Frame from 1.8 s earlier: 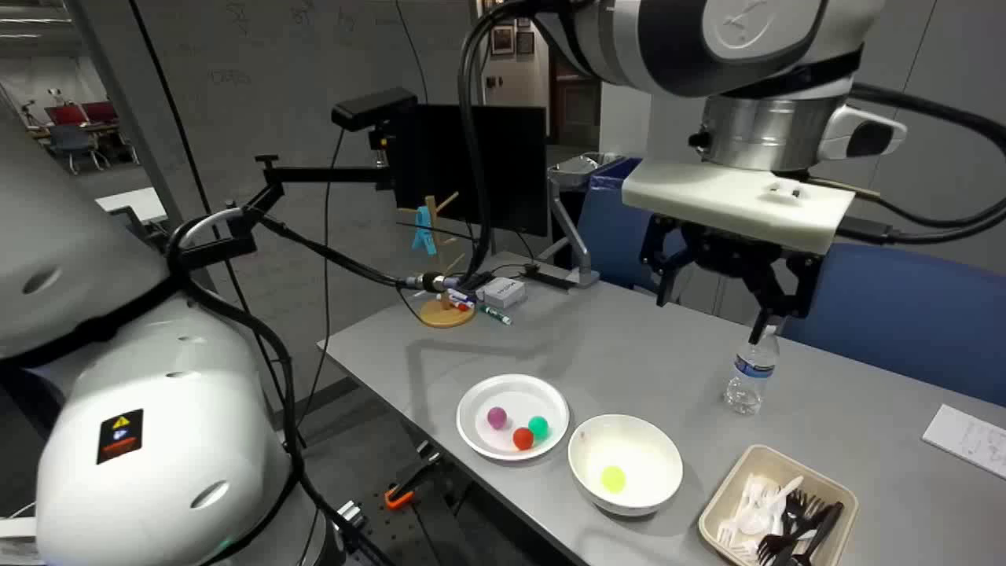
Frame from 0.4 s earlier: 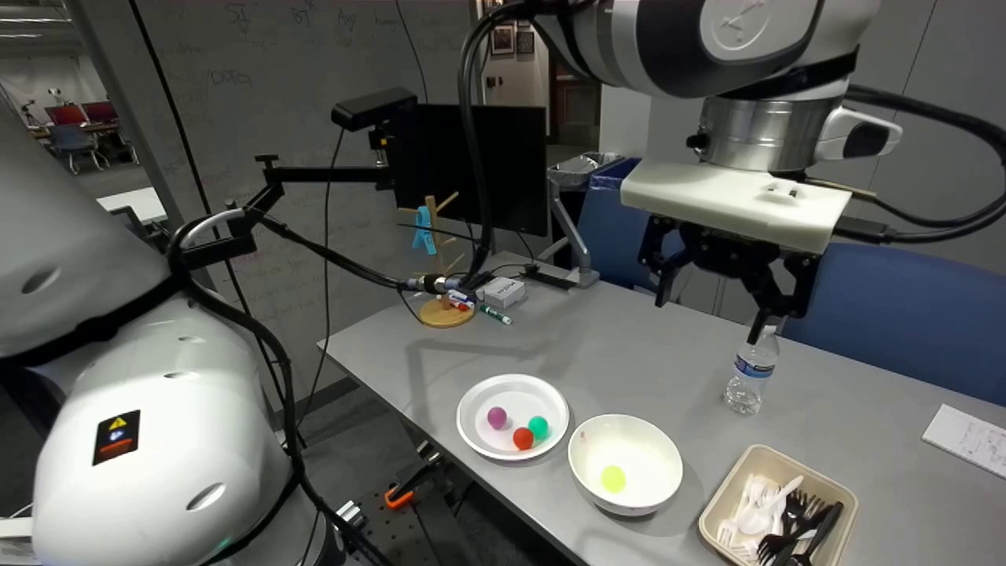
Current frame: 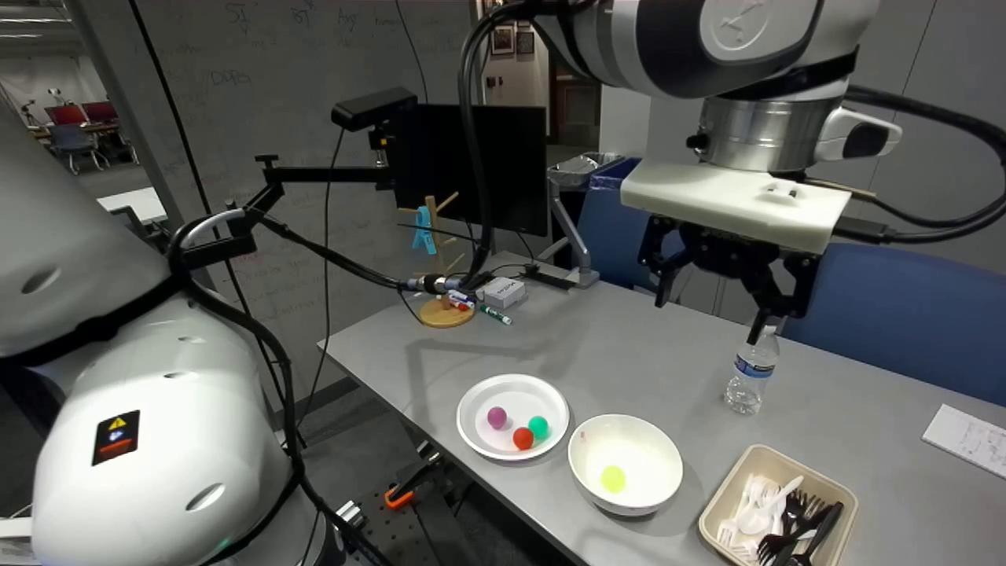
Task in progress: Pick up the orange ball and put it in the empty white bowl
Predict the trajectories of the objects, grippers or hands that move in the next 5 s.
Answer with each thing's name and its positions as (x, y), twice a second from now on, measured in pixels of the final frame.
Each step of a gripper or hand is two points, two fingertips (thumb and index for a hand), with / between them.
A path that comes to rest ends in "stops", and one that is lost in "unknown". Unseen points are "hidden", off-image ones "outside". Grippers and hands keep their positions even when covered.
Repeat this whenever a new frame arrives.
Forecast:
human hand: outside outside outside outside outside (25, 420)/(30, 443) outside outside outside (15, 465)/(11, 495) outside
gripper: (754, 340)/(668, 308) (754, 341)/(668, 308) (771, 289)/(683, 267) (757, 179)/(679, 174) (746, 206)/(672, 198) (668, 296)/(610, 279) (626, 338)/(575, 320) (621, 343)/(570, 324) (570, 366)/(524, 347) (553, 392)/(511, 371) (536, 406)/(495, 386)

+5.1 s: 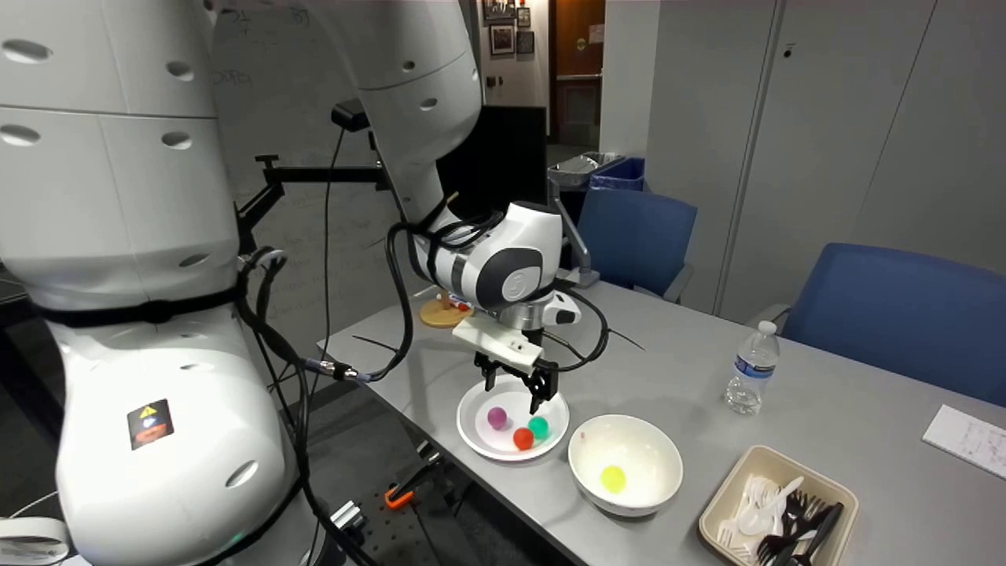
orange ball: (523, 439) (523, 439) (523, 439) (523, 439) (523, 439) (519, 433) (517, 427) (517, 422) (517, 417) (517, 410) (517, 403)
gripper: (533, 409)/(492, 389) (541, 412)/(500, 392) (539, 421)/(499, 401) (540, 430)/(499, 412) (535, 439)/(496, 423) (526, 440)/(488, 425) (535, 434)/(500, 421) (524, 437)/(508, 430) (525, 435)/(510, 429) (543, 413)/(508, 400) (549, 406)/(512, 393)

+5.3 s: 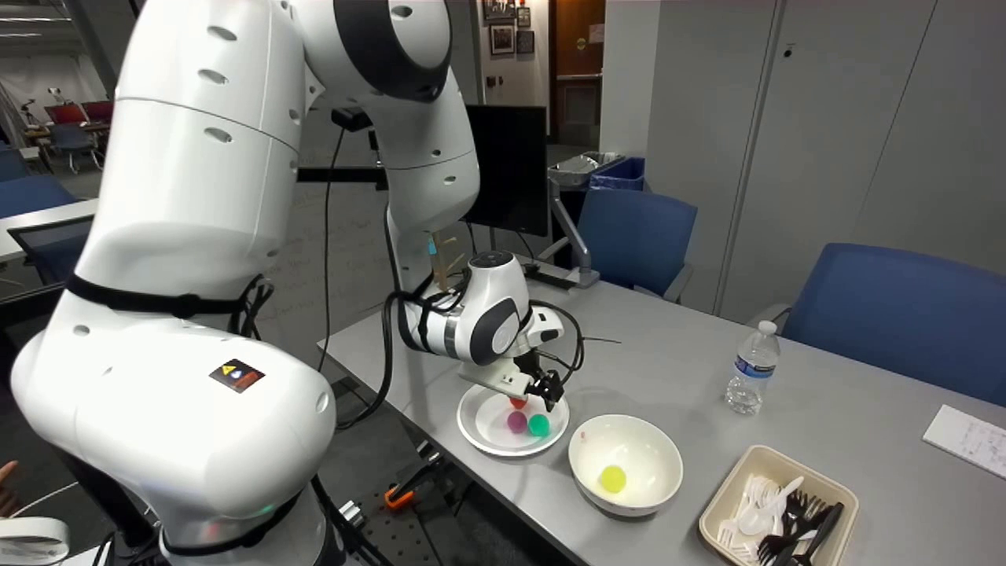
orange ball: (517, 399) (515, 400) (515, 404) (516, 408) (516, 409) (518, 408) (520, 407) (521, 406) (518, 407) (519, 397) (535, 374)
human hand: (17, 462)/(14, 497) (10, 453)/(13, 485) (12, 449)/(15, 483) (17, 458)/(16, 491) (28, 467)/(23, 494) (36, 468)/(29, 494) (39, 465)/(34, 490) (37, 463)/(36, 487) (27, 464)/(29, 487) outside outside
gripper: (548, 406)/(512, 393) (541, 409)/(504, 396) (531, 401)/(494, 390) (529, 402)/(492, 390) (528, 408)/(492, 396) (527, 417)/(494, 404) (531, 415)/(497, 401) (530, 410)/(502, 400) (523, 409)/(509, 404) (525, 405)/(510, 399) (541, 380)/(525, 375)

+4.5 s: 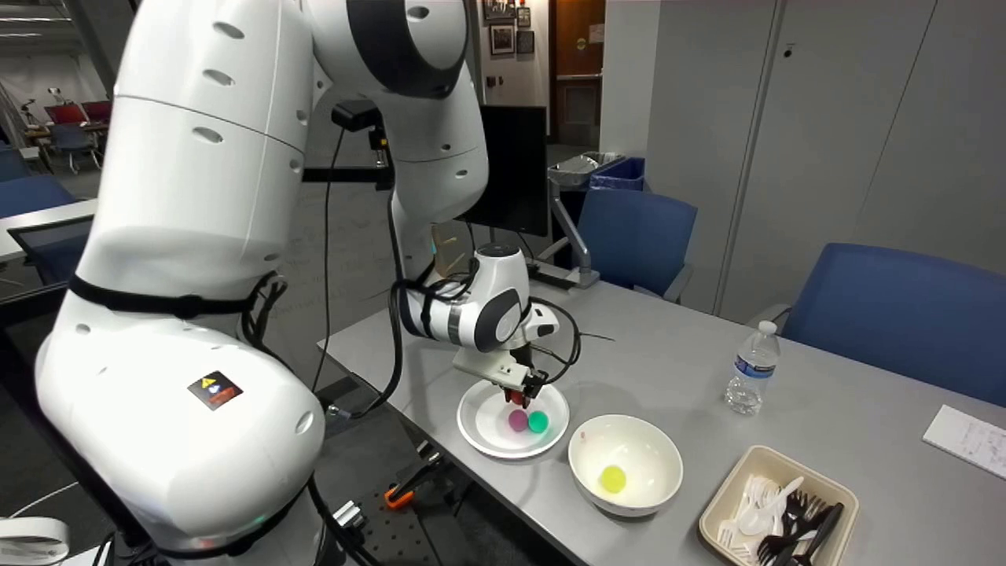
orange ball: (519, 396) (536, 373) (560, 386) (575, 395) (590, 407) (617, 448) (622, 472) (625, 487) (628, 487) (635, 479) (628, 487)
gripper: (525, 403)/(510, 398) (543, 380)/(527, 375) (571, 397)/(554, 390) (576, 401)/(558, 394) (602, 417)/(584, 408) (623, 464)/(605, 451) (619, 497)/(593, 475) (629, 500)/(592, 463) (632, 500)/(596, 462) (640, 457)/(604, 422) (637, 460)/(601, 425)

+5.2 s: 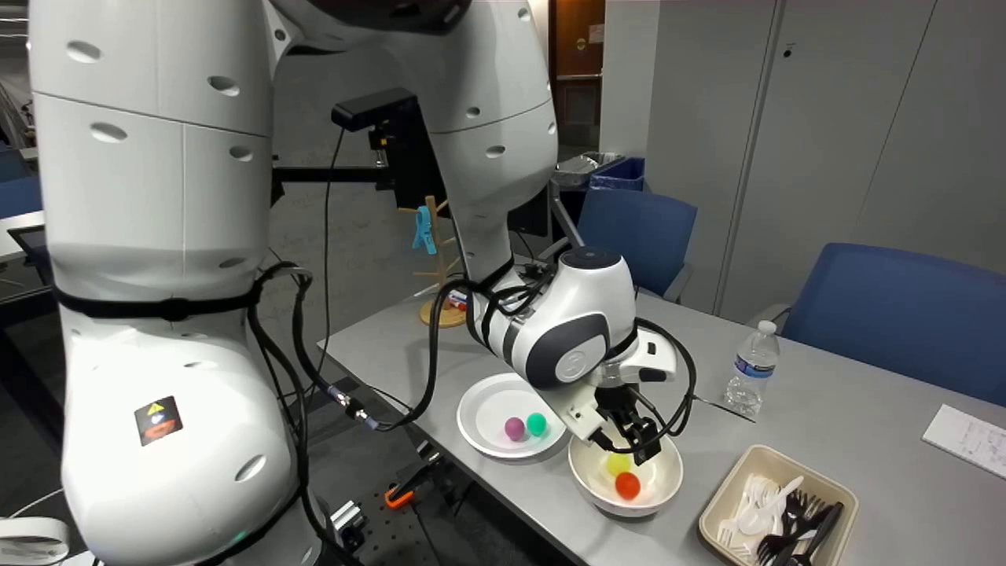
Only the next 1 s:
gripper: (639, 458)/(602, 423) (656, 429)/(615, 397) (663, 404)/(616, 378)

